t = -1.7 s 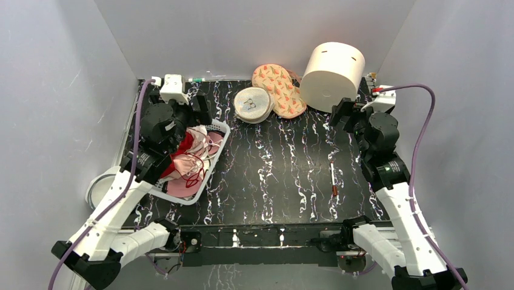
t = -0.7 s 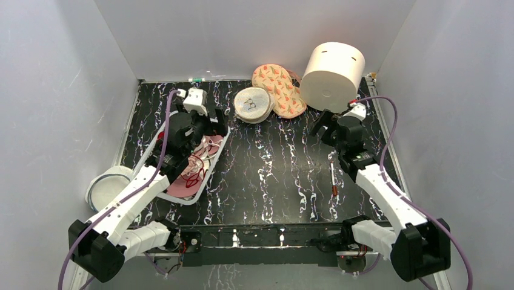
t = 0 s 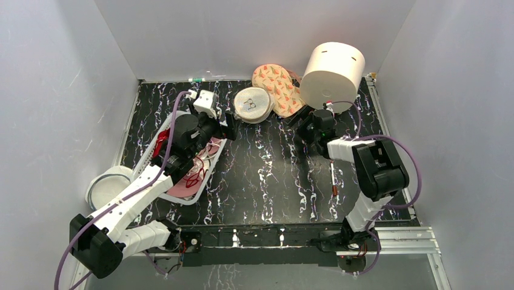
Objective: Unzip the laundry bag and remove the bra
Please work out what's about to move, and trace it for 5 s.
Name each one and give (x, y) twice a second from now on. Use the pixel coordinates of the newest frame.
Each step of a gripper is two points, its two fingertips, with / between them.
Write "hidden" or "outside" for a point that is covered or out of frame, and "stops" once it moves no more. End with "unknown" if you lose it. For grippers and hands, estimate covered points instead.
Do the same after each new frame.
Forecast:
orange patterned laundry bag: (279, 91) (279, 91) (279, 91) (282, 98) (287, 107) (305, 123) (315, 139) (294, 144) (273, 148) (261, 150) (261, 151)
round white mesh pouch: (254, 105) (254, 105) (254, 105) (250, 110) (247, 115) stops
robot's left gripper: (218, 112)/(240, 119) (221, 114)/(243, 122) (223, 115)/(245, 124) (228, 118)/(249, 127) (231, 121)/(252, 130) (236, 125)/(257, 135) (259, 140)/(274, 158) (270, 160)/(278, 182) (267, 156)/(274, 170) (273, 164)/(274, 164) (274, 159)/(274, 159)
robot's right gripper: (284, 119)/(296, 131) (295, 110)/(301, 121) (291, 109)/(294, 115) (293, 117)/(294, 118) (304, 125)/(304, 125) (329, 136)/(329, 136) (310, 142)/(310, 142) (289, 151)/(289, 151) (284, 152)/(285, 152) (281, 146)/(286, 145) (287, 138)/(302, 130)

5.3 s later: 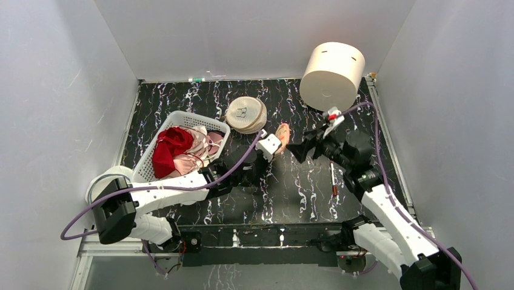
robot's right gripper: (287, 144)/(302, 133) (272, 162)/(281, 142) (269, 153)/(277, 140) (272, 146)/(276, 140) (274, 144)/(275, 142) (276, 144)/(277, 142) (276, 144)/(278, 142) (274, 145)/(275, 144) (277, 145)/(278, 144) stops

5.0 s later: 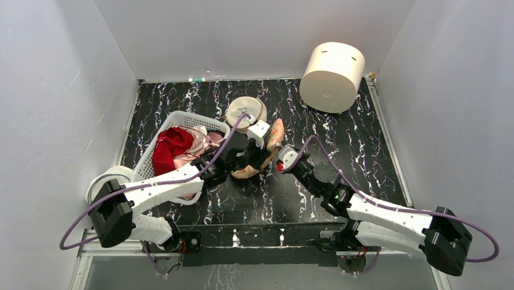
orange patterned laundry bag: (259, 152) (259, 152) (259, 153) (259, 153) (259, 154) (258, 158) (252, 163) (252, 164) (253, 165) (253, 167) (255, 169)
robot's left gripper: (271, 153)/(271, 153) (271, 153)/(271, 153) (271, 154)/(271, 154) (271, 153)/(271, 153) (269, 153)/(269, 153) (265, 149)/(275, 160) (273, 149)/(284, 162) (266, 155)/(279, 168) (271, 161)/(273, 163) (270, 171)/(270, 171) (270, 179)/(275, 185)
robot's right gripper: (278, 144)/(279, 142) (276, 146)/(277, 144) (278, 146)/(278, 146) (286, 140)/(286, 140) (283, 142)/(283, 142) (282, 155)/(282, 155) (277, 160)/(277, 160) (278, 161)/(278, 161) (279, 160)/(279, 160) (283, 156)/(283, 156) (284, 160)/(284, 160)

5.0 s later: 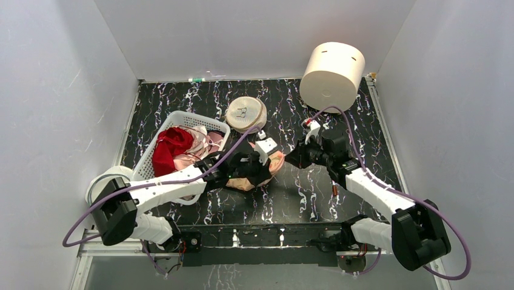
orange patterned laundry bag: (255, 169) (254, 172) (253, 166) (259, 161) (257, 164) (259, 159) (259, 163) (257, 162) (256, 158) (258, 161) (264, 163)
robot's left gripper: (271, 176)/(272, 177) (276, 175)/(285, 187) (272, 171)/(280, 179) (275, 175)/(275, 176) (266, 183)/(266, 184) (263, 181)/(264, 181) (259, 172)/(276, 185) (270, 170)/(285, 183) (271, 172)/(273, 175) (269, 176)/(269, 176) (268, 174)/(268, 174)
robot's right gripper: (284, 158)/(284, 158) (284, 165)/(284, 165) (285, 166)/(285, 166) (287, 167)/(287, 167) (287, 168)/(287, 168) (290, 167)/(290, 167) (287, 172)/(287, 172) (286, 172)/(286, 172) (285, 171)/(285, 171) (282, 168)/(282, 168) (286, 161)/(286, 161)

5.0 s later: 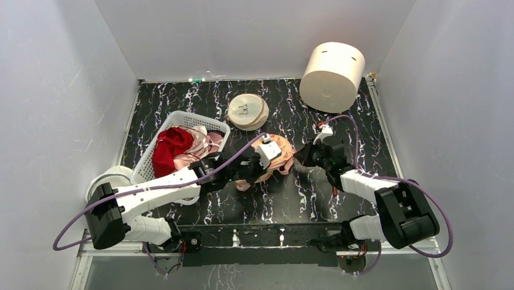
orange patterned laundry bag: (264, 163) (266, 170) (259, 180) (256, 184) (252, 178) (248, 172) (248, 176) (247, 169) (252, 168) (258, 176) (258, 188)
robot's left gripper: (267, 171)/(267, 171) (255, 159)/(263, 168) (274, 157)/(287, 172) (279, 162)/(284, 167) (275, 163)/(275, 163) (265, 162)/(266, 162) (259, 162)/(259, 162) (260, 149)/(260, 149) (267, 157)/(267, 157) (276, 182)/(276, 182) (275, 173)/(286, 193)

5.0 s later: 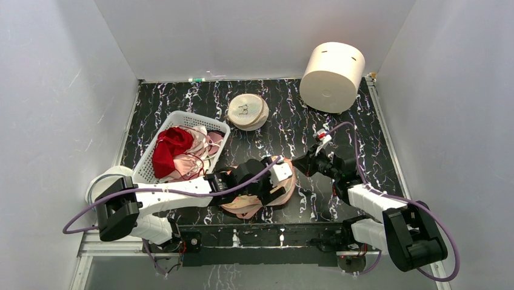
orange patterned laundry bag: (258, 188) (257, 188) (256, 178) (254, 164) (252, 162) (251, 166) (254, 171) (262, 170) stops
robot's left gripper: (273, 176)/(280, 193) (284, 158)/(301, 173) (283, 162)/(295, 170) (284, 167)/(284, 167) (276, 173)/(276, 173) (273, 178)/(273, 178) (284, 182)/(284, 182) (290, 180)/(296, 188) (286, 162)/(300, 181) (225, 105)/(247, 112) (205, 108)/(229, 114)
robot's right gripper: (291, 161)/(291, 161) (292, 159)/(292, 159) (293, 157)/(293, 157) (294, 158)/(294, 158) (292, 159)/(292, 159) (286, 162)/(286, 162) (308, 144)/(322, 145) (305, 142)/(323, 142) (310, 142)/(329, 141) (302, 151)/(319, 150) (267, 163)/(284, 154)

